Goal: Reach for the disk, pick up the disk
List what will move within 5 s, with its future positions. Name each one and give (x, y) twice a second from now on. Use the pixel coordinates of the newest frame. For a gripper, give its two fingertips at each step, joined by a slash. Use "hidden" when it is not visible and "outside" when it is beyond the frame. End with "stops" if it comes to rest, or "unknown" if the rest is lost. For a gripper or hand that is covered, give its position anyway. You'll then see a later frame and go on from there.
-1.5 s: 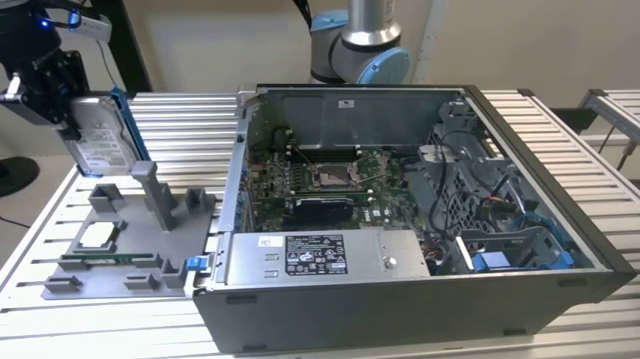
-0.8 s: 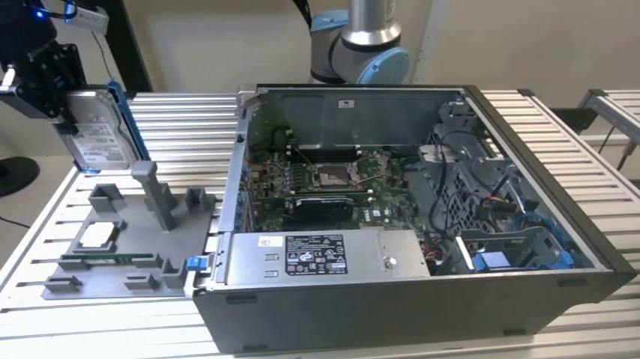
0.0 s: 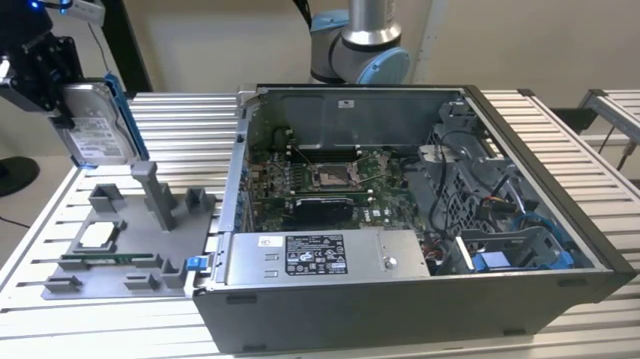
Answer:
hard disk in blue caddy: (100, 123) (98, 120) (96, 117) (95, 113) (93, 109) (92, 105) (90, 102) (89, 99) (88, 96) (85, 92) (83, 87)
gripper: (73, 121)/(73, 121) (71, 117)/(71, 117) (69, 114)/(69, 114) (67, 110)/(67, 110) (65, 107)/(65, 107) (63, 103)/(63, 103) (61, 100)/(61, 100) (59, 96)/(59, 96) (57, 93)/(57, 93) (55, 90)/(55, 90) (53, 86)/(53, 86)

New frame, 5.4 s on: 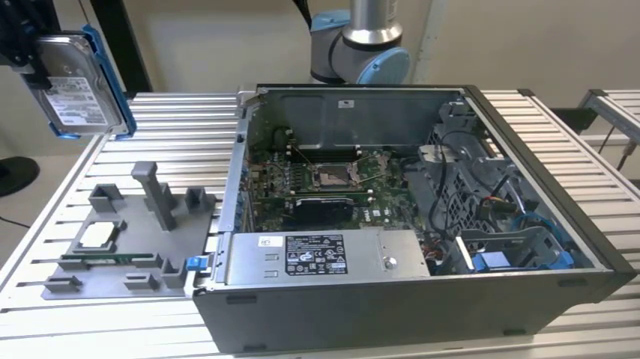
hard disk in blue caddy: (81, 84) (78, 77) (75, 71) (72, 63) (68, 57) (65, 51) (63, 47) (62, 46) (63, 46) (66, 46) (74, 46)
gripper: (51, 81)/(51, 81) (47, 75)/(47, 75) (43, 68)/(43, 68) (39, 60)/(39, 60) (35, 53)/(35, 53) (32, 48)/(32, 48) (30, 44)/(30, 44) (30, 43)/(30, 43) (30, 43)/(30, 43) (34, 43)/(34, 43) (42, 43)/(42, 43)

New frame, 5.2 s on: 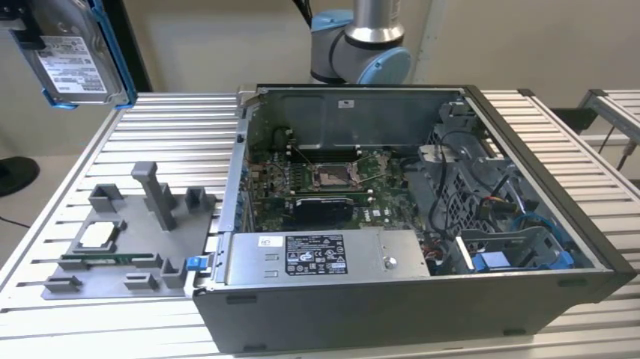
hard disk in blue caddy: (77, 46) (86, 46) (92, 46) (100, 46) (109, 46) (121, 46) (133, 46) (143, 46) (151, 46) (161, 46) (170, 46)
gripper: (46, 43)/(46, 43) (54, 43)/(54, 43) (62, 43)/(62, 43) (71, 43)/(71, 43) (84, 43)/(84, 43) (98, 43)/(98, 43) (111, 43)/(111, 43) (121, 43)/(121, 43) (132, 43)/(132, 43) (142, 43)/(142, 43) (152, 43)/(152, 43)

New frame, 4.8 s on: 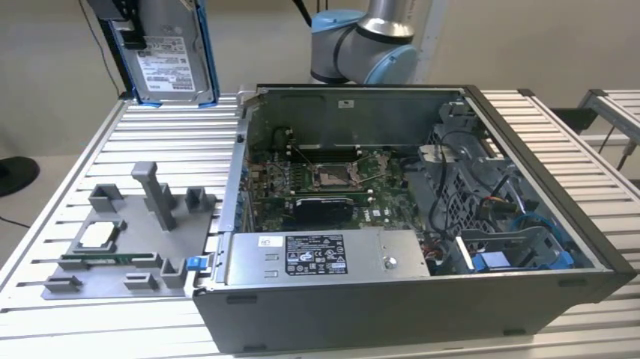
hard disk in blue caddy: (167, 46) (175, 46) (184, 46) (192, 46) (200, 46) (210, 46) (220, 46) (229, 46) (239, 46) (248, 46) (257, 46)
gripper: (148, 43)/(148, 43) (157, 43)/(157, 43) (167, 43)/(167, 43) (177, 43)/(177, 43) (186, 43)/(186, 43) (197, 43)/(197, 43) (207, 43)/(207, 43) (218, 43)/(218, 43) (228, 43)/(228, 43) (237, 43)/(237, 43) (246, 43)/(246, 43)

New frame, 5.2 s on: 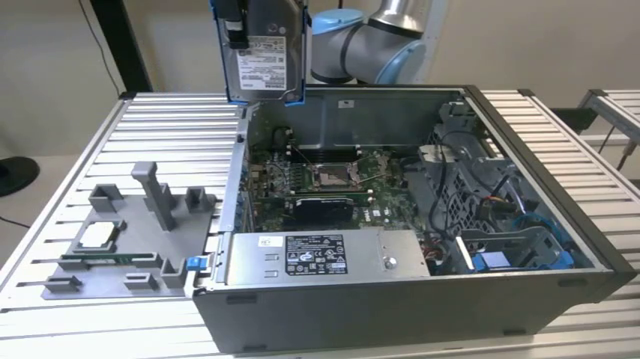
hard disk in blue caddy: (261, 46) (270, 46) (278, 46) (285, 46) (293, 46) (302, 46) (310, 46) (316, 46) (324, 46) (332, 46) (340, 46)
gripper: (249, 43)/(249, 43) (258, 43)/(258, 43) (266, 43)/(266, 43) (275, 43)/(275, 43) (282, 43)/(282, 43) (291, 43)/(291, 43) (298, 43)/(298, 43) (306, 43)/(306, 43) (313, 43)/(313, 43) (320, 43)/(320, 43) (327, 43)/(327, 43)

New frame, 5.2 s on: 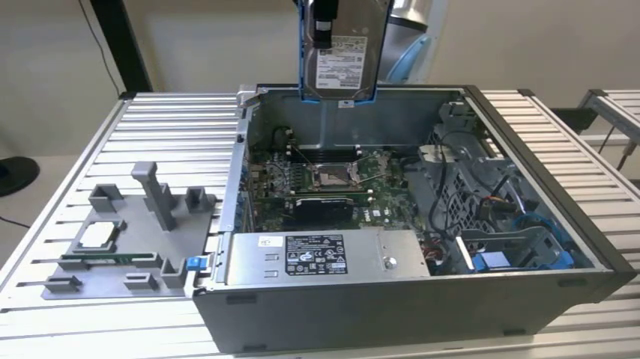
hard disk in blue caddy: (343, 46) (349, 46) (355, 46) (361, 46) (367, 46) (373, 46) (380, 46) (386, 46) (393, 46) (398, 46) (402, 46)
gripper: (330, 43)/(330, 43) (337, 43)/(337, 43) (343, 43)/(343, 43) (349, 43)/(349, 43) (354, 43)/(354, 43) (358, 43)/(358, 43) (363, 43)/(363, 43) (369, 43)/(369, 43) (378, 43)/(378, 43) (385, 43)/(385, 43) (393, 43)/(393, 43)

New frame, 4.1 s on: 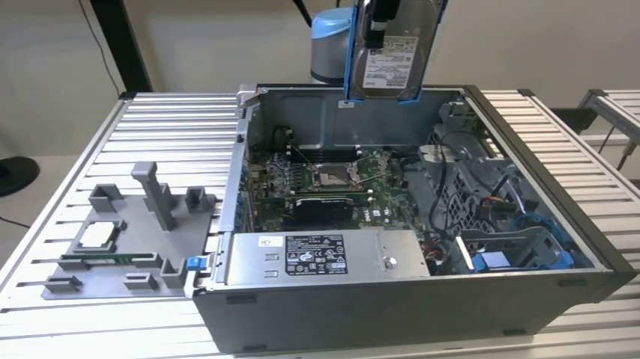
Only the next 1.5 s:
hard disk in blue caddy: (394, 46) (398, 46) (403, 46) (407, 46)
gripper: (379, 43)/(379, 43) (388, 43)/(388, 43) (393, 43)/(393, 43) (395, 43)/(395, 43)

